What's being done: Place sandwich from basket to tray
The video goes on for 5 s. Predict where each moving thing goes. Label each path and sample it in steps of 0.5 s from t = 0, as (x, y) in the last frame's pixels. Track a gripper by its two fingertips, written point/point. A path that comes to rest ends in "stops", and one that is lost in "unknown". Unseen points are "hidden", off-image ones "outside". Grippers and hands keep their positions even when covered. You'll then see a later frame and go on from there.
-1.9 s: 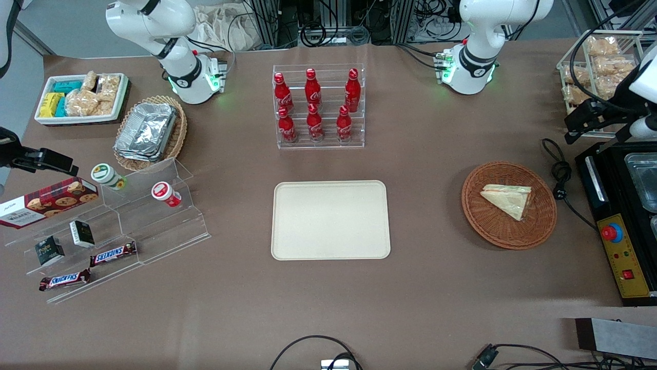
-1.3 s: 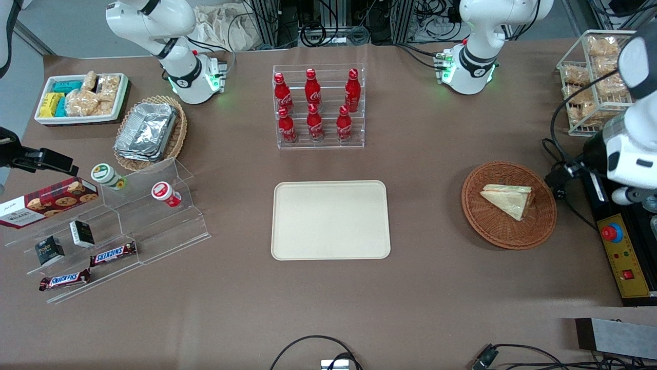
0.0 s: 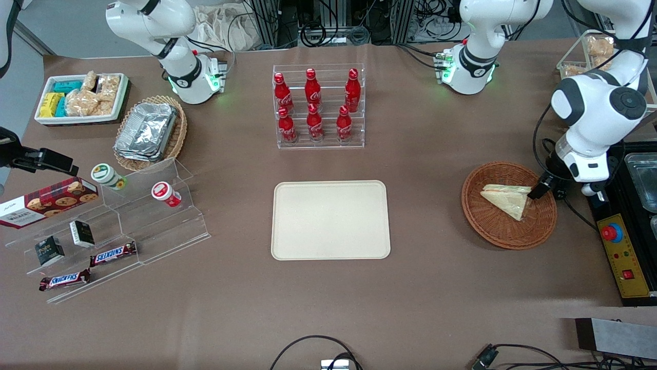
wrapped triangular sandwich: (508, 199) (508, 199) (508, 199) (508, 199) (507, 198) (507, 195) (508, 179) (475, 178) (426, 193) (388, 207) (375, 209)
gripper: (531, 196)/(544, 177) (527, 199)/(540, 180) (522, 202)/(535, 183) (515, 205)/(527, 186) (516, 202)/(521, 193) (515, 197)/(519, 192) (524, 177)/(529, 174) (481, 171)/(488, 170) (430, 188)/(437, 188) (384, 205)/(391, 204) (375, 209)/(381, 209)

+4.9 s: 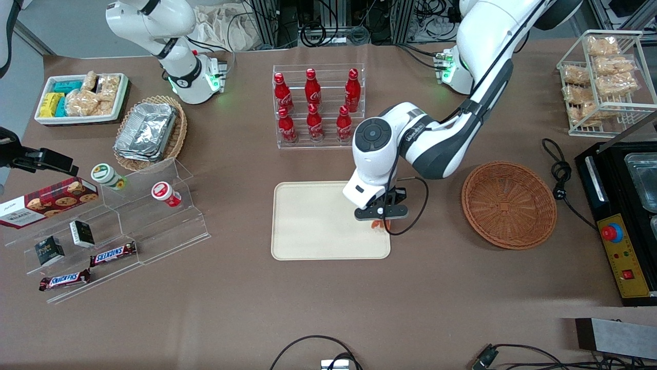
wrapped triangular sandwich: (379, 209) (366, 210) (362, 212) (359, 213) (359, 213) (359, 213) (359, 213) hidden (359, 213) stops
gripper: (378, 209)/(385, 208) (364, 209)/(370, 209) (362, 214)/(368, 214) (357, 215)/(363, 215) (357, 214)/(362, 214) (354, 215)/(364, 215) (345, 217)/(372, 217) (353, 223)/(382, 221) (404, 222)/(438, 214) (489, 221)/(528, 212) (523, 205)/(564, 199)

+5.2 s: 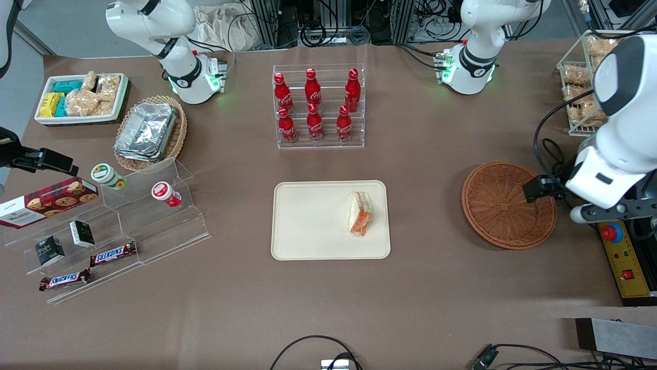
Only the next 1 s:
gripper: (529, 199)/(570, 195) (560, 177)/(606, 175) (577, 158)/(627, 156)

